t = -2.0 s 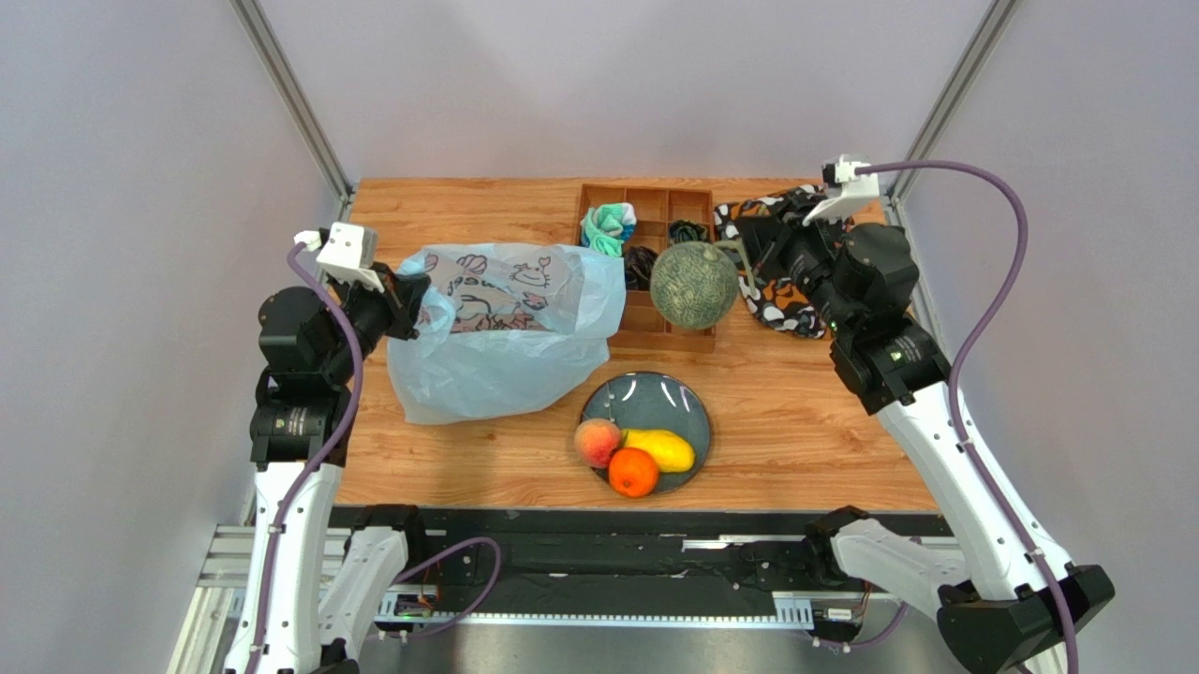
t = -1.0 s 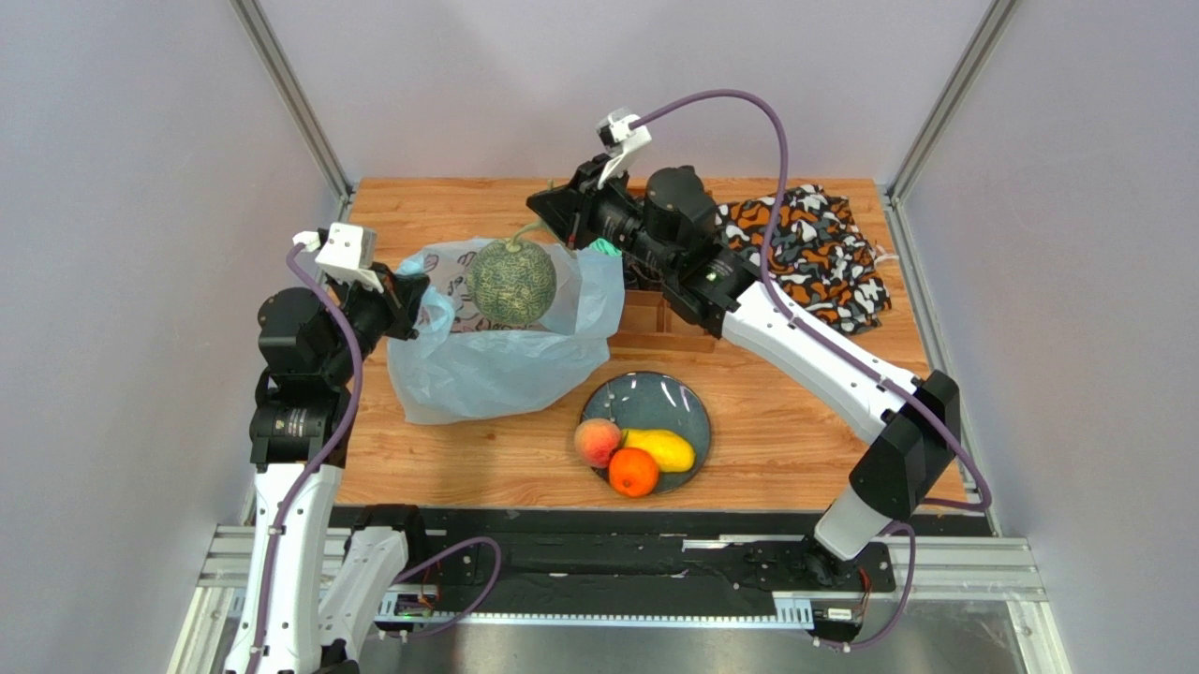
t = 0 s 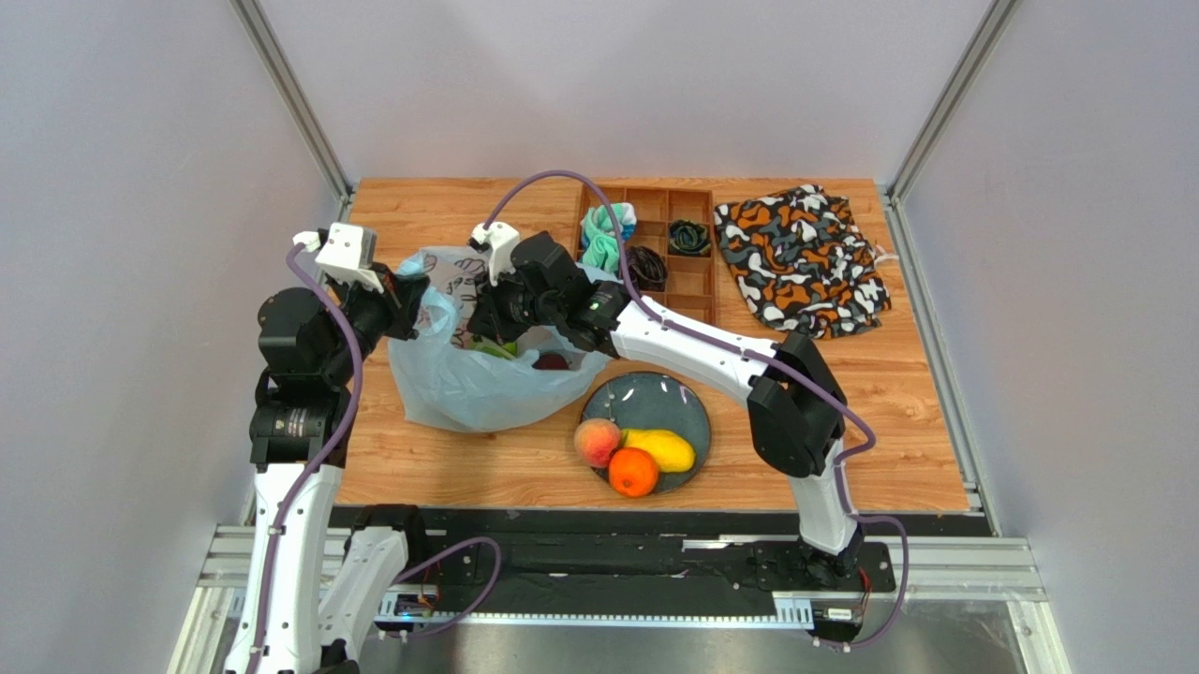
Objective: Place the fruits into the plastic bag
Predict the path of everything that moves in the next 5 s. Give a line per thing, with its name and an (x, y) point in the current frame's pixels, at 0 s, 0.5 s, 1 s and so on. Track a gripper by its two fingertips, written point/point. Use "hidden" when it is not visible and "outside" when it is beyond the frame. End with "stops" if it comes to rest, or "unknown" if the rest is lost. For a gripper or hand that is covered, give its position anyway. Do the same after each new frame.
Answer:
robot's right gripper: (471, 325)/(472, 324) (464, 338)/(483, 326) (458, 340)/(492, 317) (480, 317)/(515, 294) (538, 284)/(577, 255) (627, 378)/(667, 357) (629, 431)/(664, 406) (617, 481)/(649, 447) (621, 482)/(651, 449) (626, 478)/(647, 454) (630, 465)/(651, 442)

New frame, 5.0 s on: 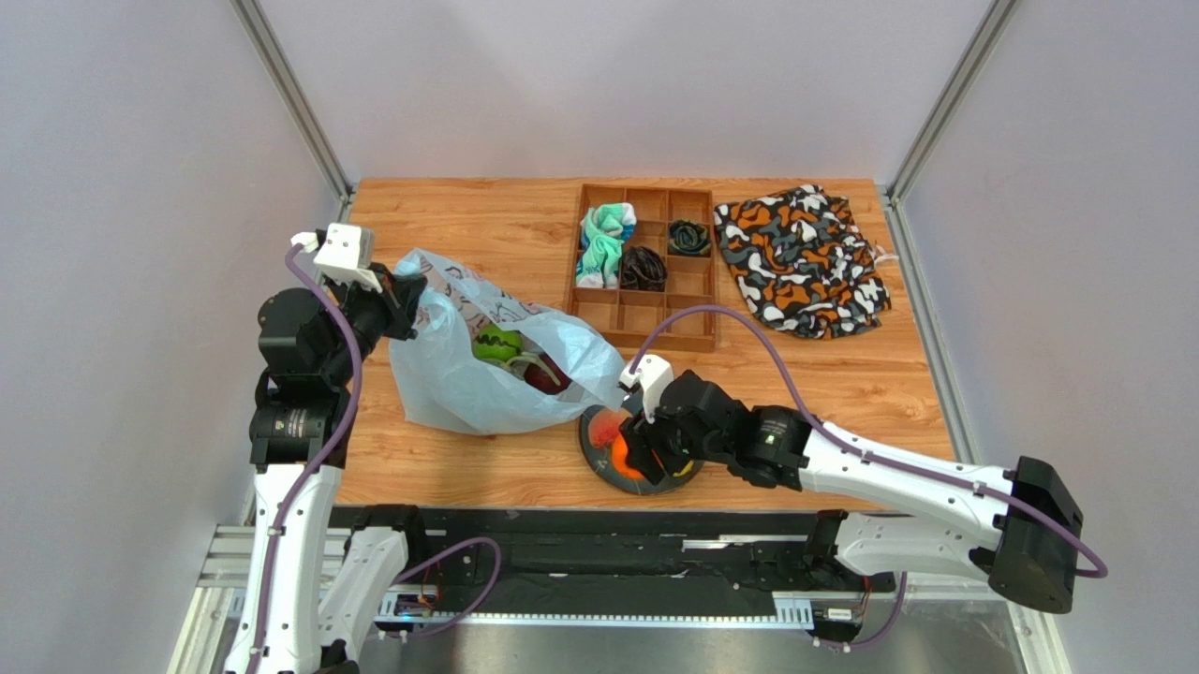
orange: (635, 453) (645, 376) (620, 289) (522, 311) (493, 349) (495, 349) (509, 341) (524, 357) stops
robot's right gripper: (630, 461)/(651, 438) (669, 391)/(696, 378) (618, 263)/(646, 251) (516, 324)/(539, 301) (478, 374)/(498, 350) (477, 371)/(499, 349) (511, 351)/(535, 334) (511, 367)/(546, 341) (506, 373)/(542, 345) (493, 361)/(521, 327) (585, 309)/(616, 282)

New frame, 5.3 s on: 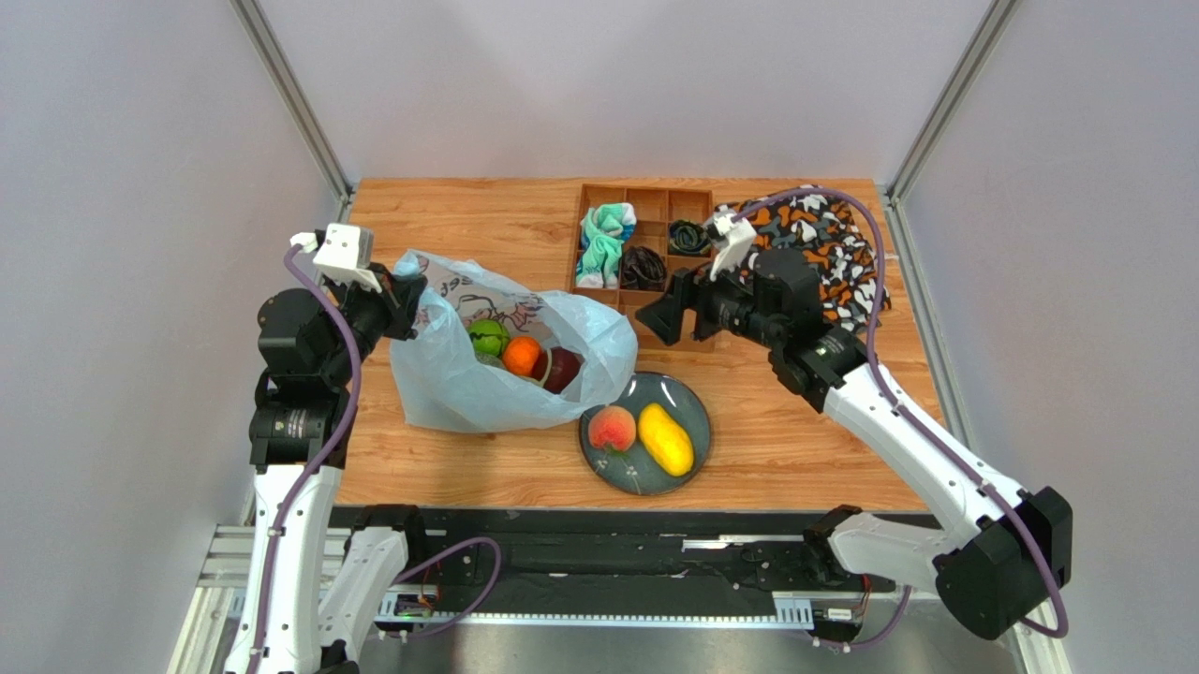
yellow mango: (665, 440) (665, 440) (665, 440) (666, 439) (670, 434) (681, 420) (694, 369) (673, 292) (574, 294) (531, 335) hidden
robot's right gripper: (636, 314)/(671, 298) (672, 378)/(709, 371) (657, 426)/(694, 413) (652, 457)/(690, 435) (658, 448)/(686, 433) (664, 442)/(694, 428) (680, 395)/(712, 387) (662, 298)/(696, 289) (569, 320)/(600, 297) (516, 357)/(543, 333) (502, 392)/(527, 367)

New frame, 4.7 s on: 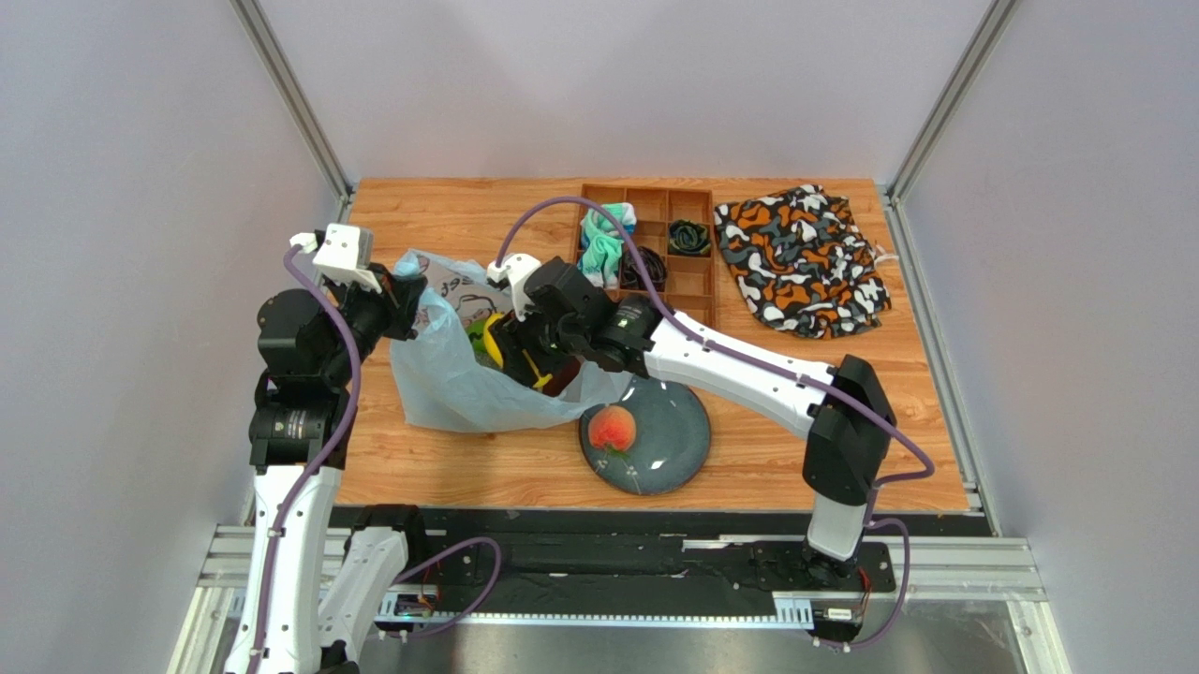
yellow mango: (515, 350) hidden (538, 367) (536, 381) (532, 386) stops
peach: (613, 431) (613, 431) (613, 431) (613, 431) (613, 431) (613, 431) (613, 431) (613, 431) (613, 430) (621, 422) (640, 381)
robot's right gripper: (508, 373)/(535, 348) (516, 390)/(542, 367) (524, 385)/(559, 357) (517, 389)/(550, 362) (510, 345)/(541, 313) (627, 282)/(662, 273) (658, 358)/(695, 355) (605, 415)/(642, 407) (596, 432)/(634, 424) (596, 428)/(629, 422) (642, 380)/(678, 377)

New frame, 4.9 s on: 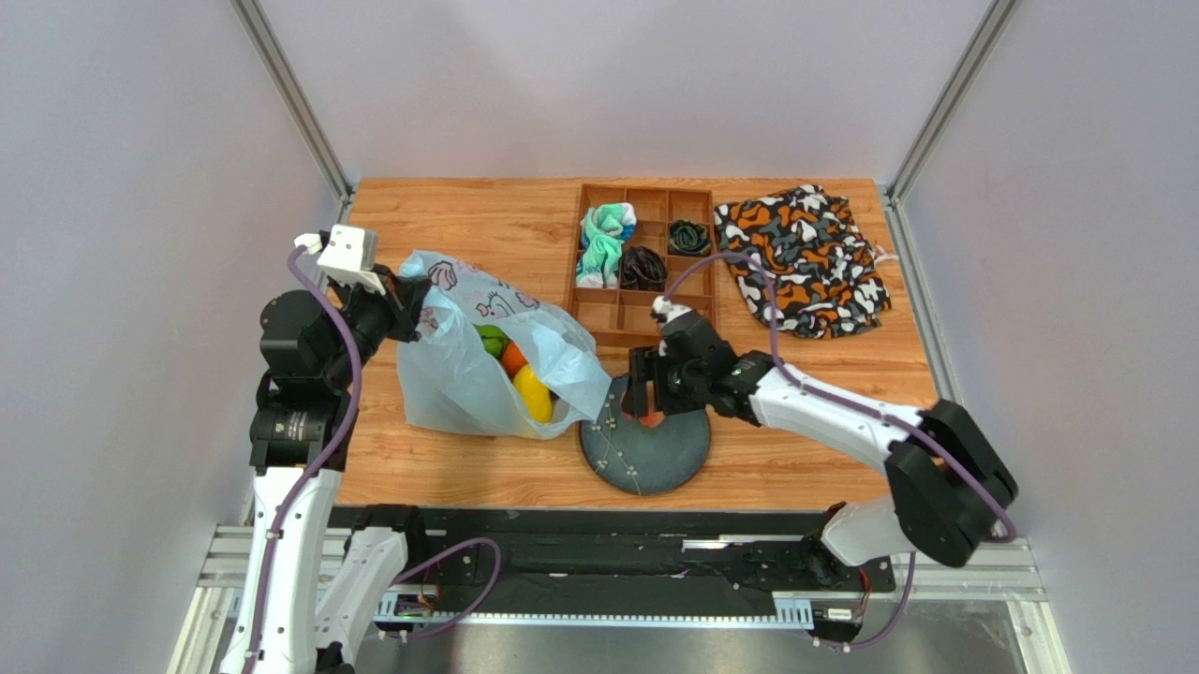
peach: (646, 403) (618, 312) (528, 346) (512, 374) (551, 333) (503, 342) stops
robot's right gripper: (625, 406)/(660, 401) (602, 322)/(641, 308) (505, 374)/(537, 348) (499, 389)/(531, 363) (537, 335)/(573, 315) (481, 342)/(515, 319) (499, 363)/(535, 337) (493, 372)/(533, 340) (495, 330)/(536, 292) (561, 354)/(605, 318) (598, 343)/(598, 342)

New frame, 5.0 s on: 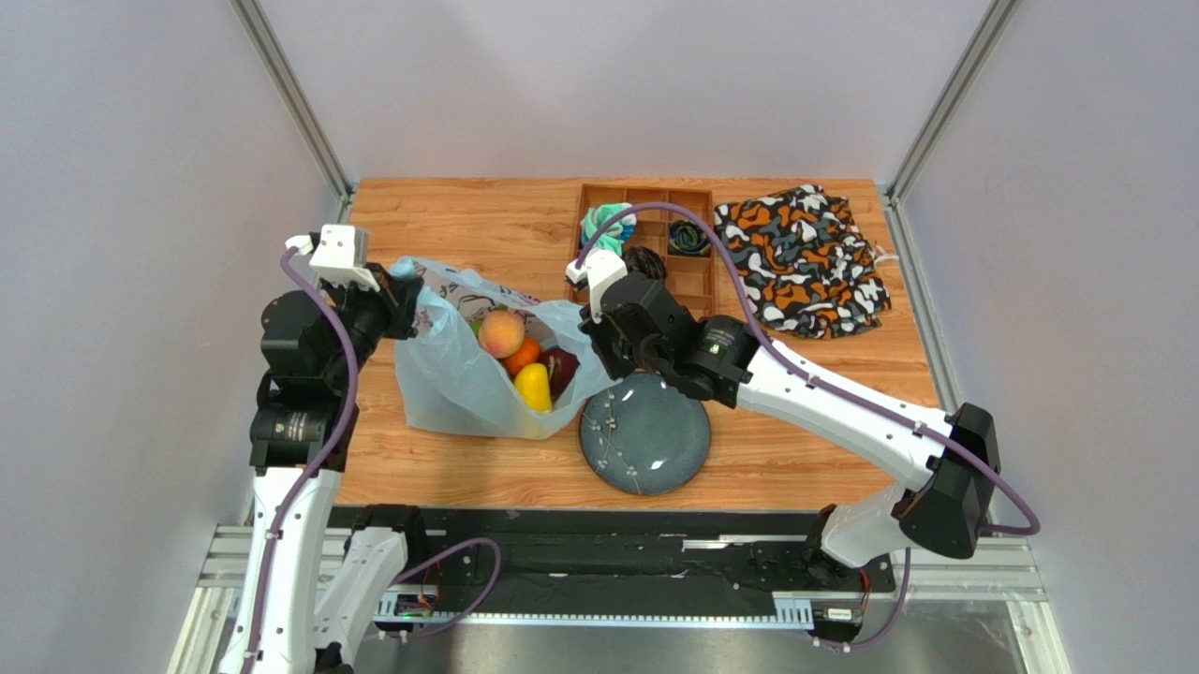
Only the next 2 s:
yellow mango: (532, 388) (526, 351) (514, 362) (524, 383) (525, 384)
peach: (500, 333) (513, 290) hidden (530, 307) (530, 307)
light blue plastic bag: (497, 350) (479, 311) (475, 316) (479, 327) (476, 331)
robot's left gripper: (421, 276)/(421, 276) (366, 190)/(366, 190) (376, 217)/(376, 217) (377, 238)/(377, 238) (344, 256)/(390, 238)
robot's right gripper: (597, 345)/(598, 345) (565, 179)/(566, 179) (557, 214)/(557, 213) (540, 231)/(547, 227) (525, 249)/(569, 224)

